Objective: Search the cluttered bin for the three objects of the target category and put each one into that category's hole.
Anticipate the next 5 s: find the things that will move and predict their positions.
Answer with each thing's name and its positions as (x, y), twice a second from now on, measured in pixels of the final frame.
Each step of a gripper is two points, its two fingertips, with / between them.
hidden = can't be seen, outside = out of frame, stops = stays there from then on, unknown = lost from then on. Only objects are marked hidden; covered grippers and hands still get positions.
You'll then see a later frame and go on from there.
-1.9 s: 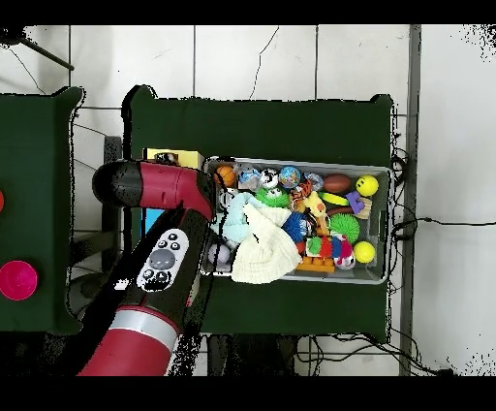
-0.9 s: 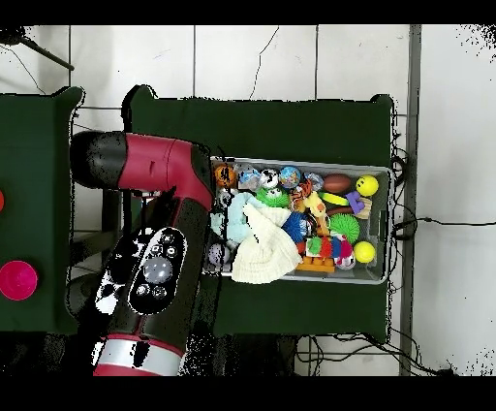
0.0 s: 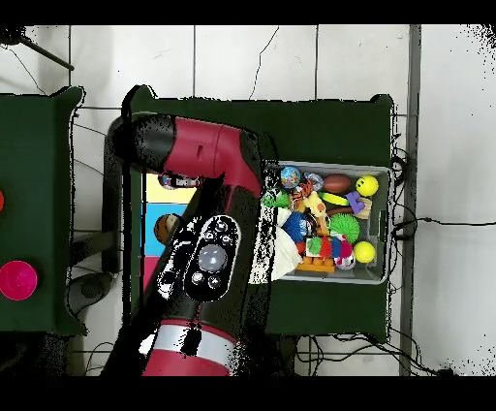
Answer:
gripper: (198, 171)/(198, 171) (221, 177)/(221, 177) (221, 179)/(221, 179) (231, 184)/(231, 184) (239, 194)/(239, 194) (250, 188)/(250, 188) (266, 188)/(266, 188) (268, 190)/(268, 190) (263, 189)/(263, 189) (265, 188)/(265, 188) (269, 187)/(269, 187)

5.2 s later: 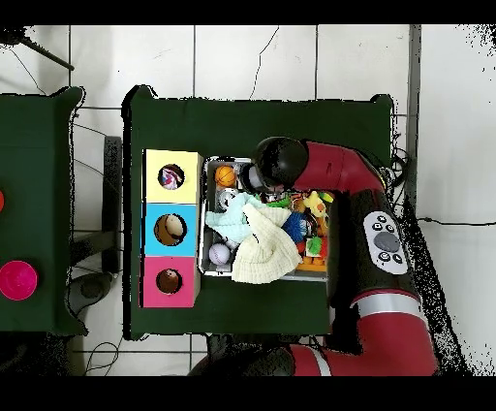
blue spiky ball: (295, 226) (295, 226) (295, 226) (295, 226) (295, 226) (295, 226) (288, 224) stops
gripper: (268, 188)/(268, 188) (262, 191)/(262, 191) (264, 191)/(264, 191) (281, 203)/(281, 203) (328, 226)/(328, 226) (325, 230)/(325, 230) (299, 225)/(299, 225) (293, 221)/(293, 221) (299, 220)/(299, 220) (318, 221)/(318, 221) (334, 214)/(334, 214)

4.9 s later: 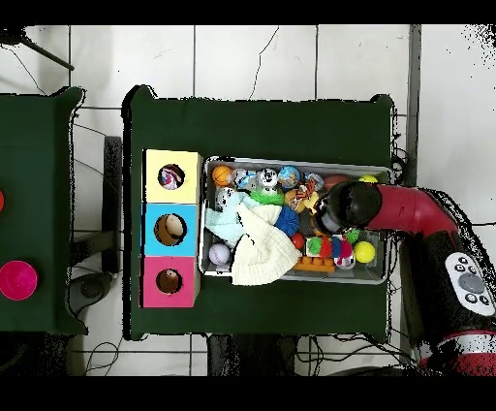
gripper: (331, 216)/(331, 216) (335, 212)/(335, 212) (314, 206)/(314, 206) (296, 204)/(296, 204) (291, 208)/(291, 208) (290, 209)/(290, 209) (287, 207)/(287, 207) (274, 207)/(274, 207) (260, 192)/(260, 192) (253, 174)/(253, 174) (231, 174)/(241, 182)

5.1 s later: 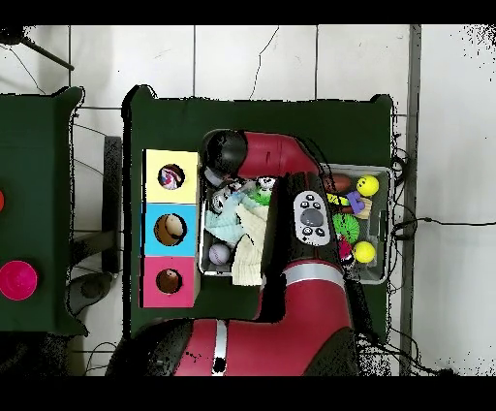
gripper: (226, 171)/(237, 181) (226, 166)/(235, 177) (231, 164)/(240, 176) (233, 168)/(242, 180) (222, 176)/(231, 188) (215, 189)/(223, 201) (218, 195)/(227, 208) (223, 188)/(231, 201) (228, 176)/(236, 189) (238, 167)/(246, 180) (253, 173)/(258, 183)

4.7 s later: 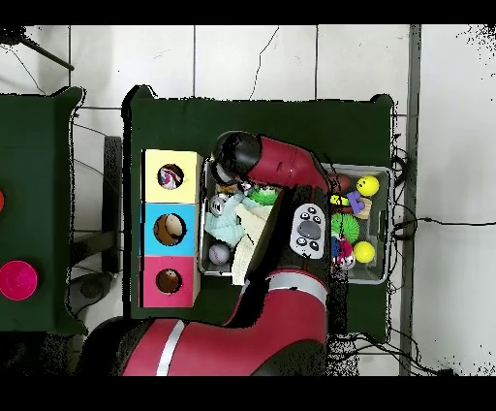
gripper: (245, 168)/(252, 181) (256, 179)/(257, 180) (255, 177)/(256, 178) (234, 188)/(234, 189) (222, 187)/(222, 188) (232, 177)/(233, 178) (210, 182)/(210, 183) (167, 205)/(167, 206) (178, 214)/(179, 215) (189, 214)/(190, 215) (181, 215)/(182, 216)

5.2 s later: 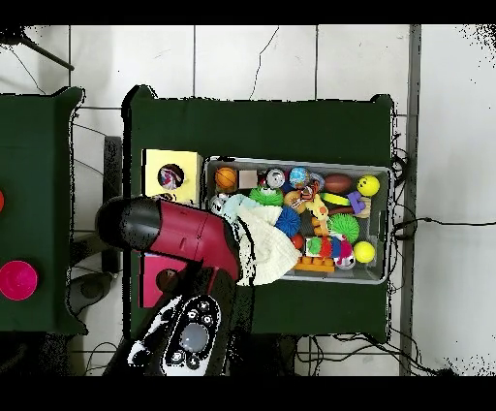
gripper: (179, 216)/(179, 217) (174, 217)/(174, 218) (174, 217)/(174, 218) (173, 218)/(174, 219) (170, 225)/(170, 226) (175, 217)/(177, 220) (175, 217)/(177, 221) (176, 217)/(178, 221) (177, 217)/(177, 217) (177, 222)/(177, 222) (194, 229)/(194, 229)

